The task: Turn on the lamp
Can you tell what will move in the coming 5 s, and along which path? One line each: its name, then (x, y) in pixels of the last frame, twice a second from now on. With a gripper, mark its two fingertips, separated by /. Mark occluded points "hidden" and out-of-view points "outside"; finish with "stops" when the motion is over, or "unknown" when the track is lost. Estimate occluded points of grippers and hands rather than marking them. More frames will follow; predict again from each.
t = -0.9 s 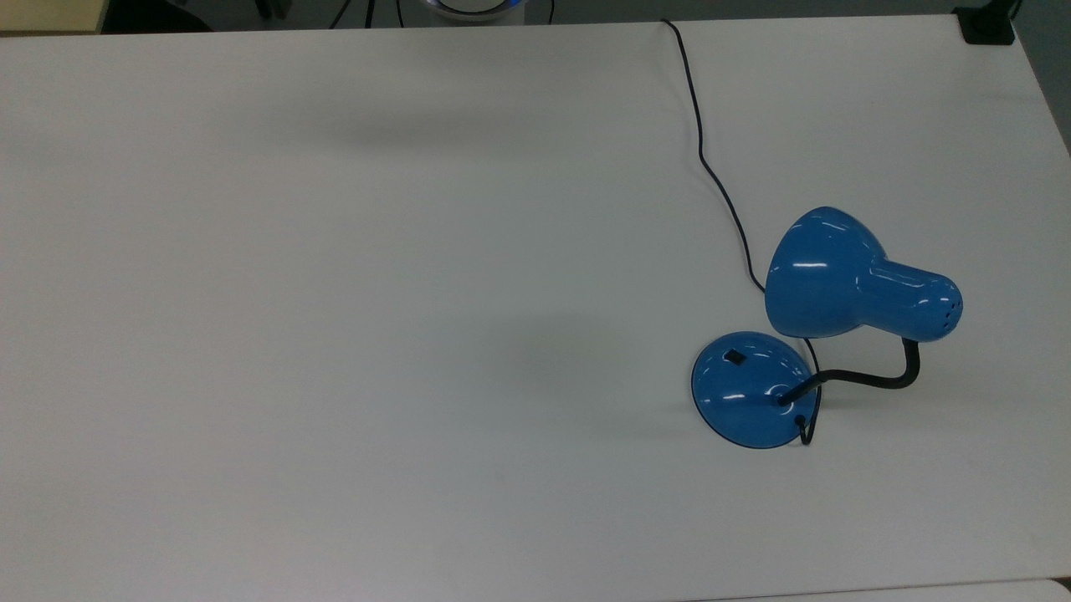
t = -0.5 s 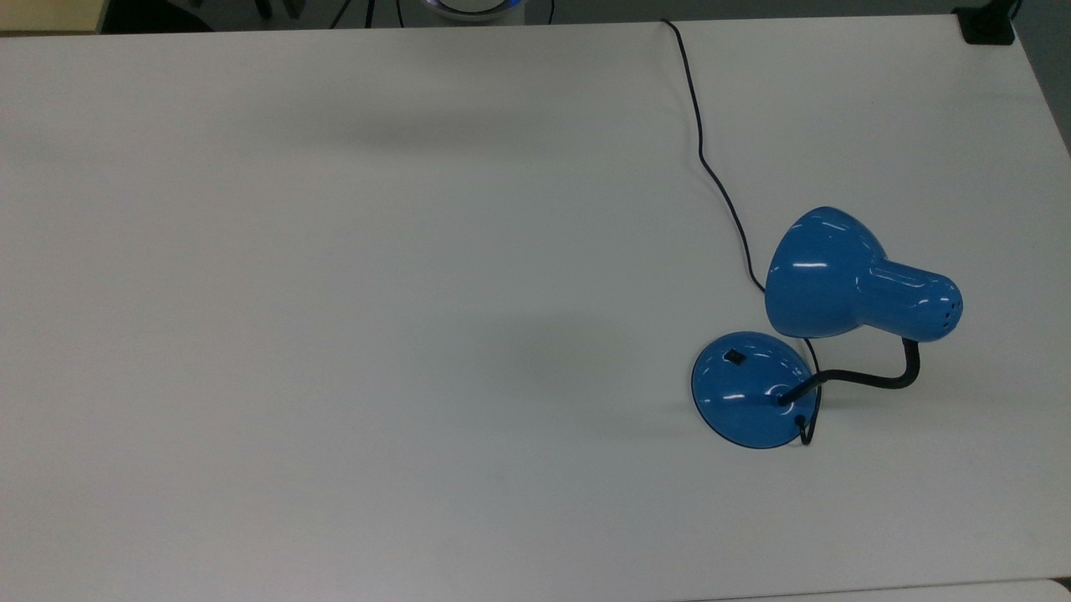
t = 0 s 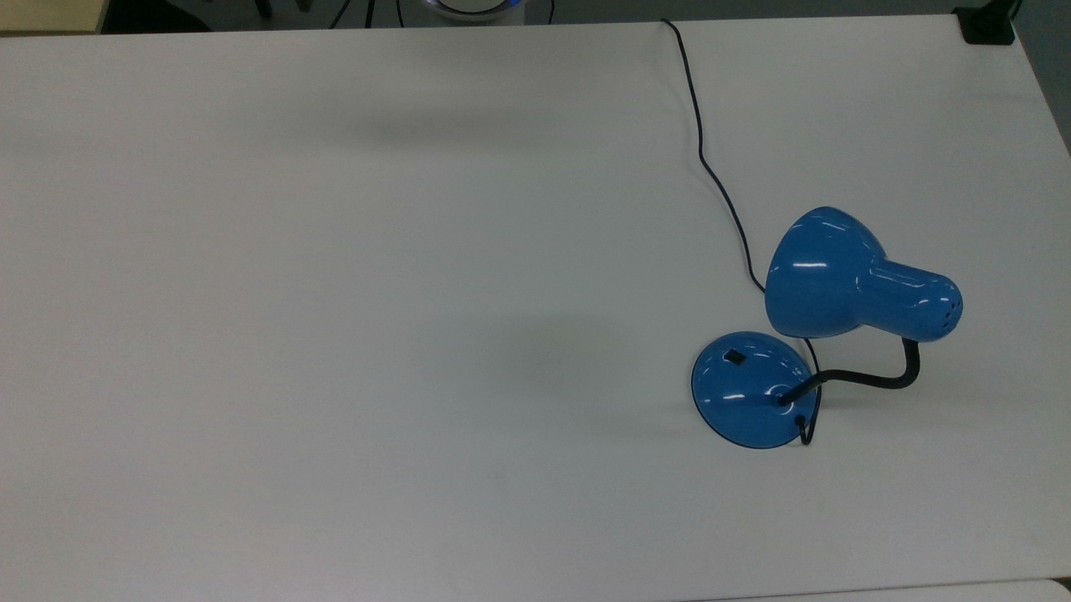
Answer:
gripper: outside/(310, 8) (225, 1)/(314, 9) (233, 3)/(323, 10) (230, 5)/(320, 9) (254, 27)/(342, 27) (346, 77)/(420, 70) (524, 194)/(525, 194) (625, 274)/(625, 274) (680, 317)/(683, 315) (715, 337)/(718, 335) (719, 341)/(721, 340)

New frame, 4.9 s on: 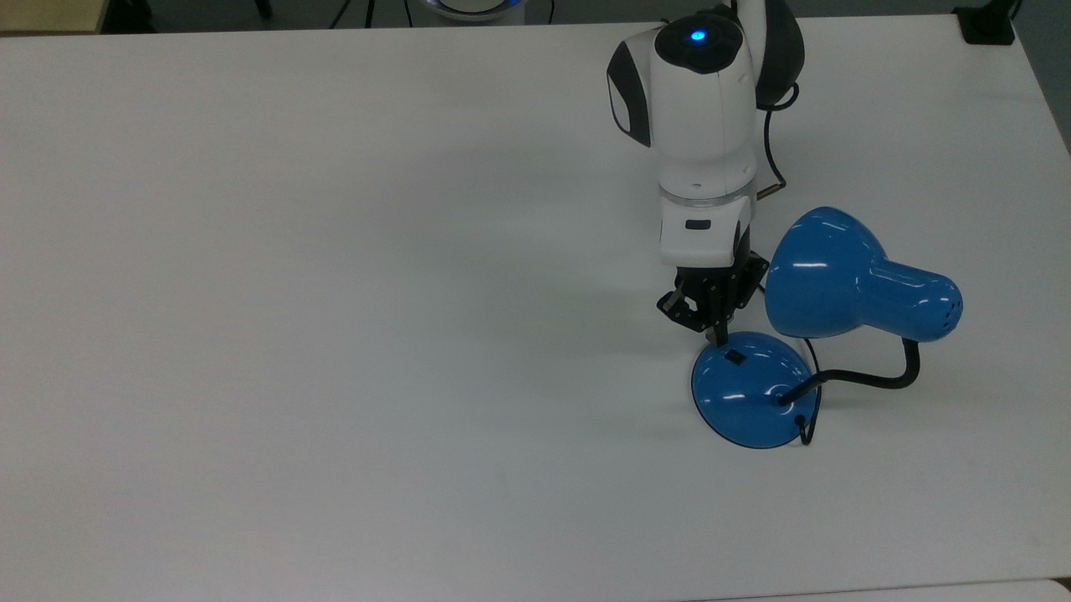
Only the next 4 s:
gripper: (718, 341)/(720, 340) (730, 339)/(733, 337) (736, 350)/(738, 348) (745, 356)/(747, 355) (746, 361)/(748, 360) (752, 368)/(754, 367) (734, 355)/(737, 353) (598, 229)/(603, 228) (452, 112)/(482, 111)

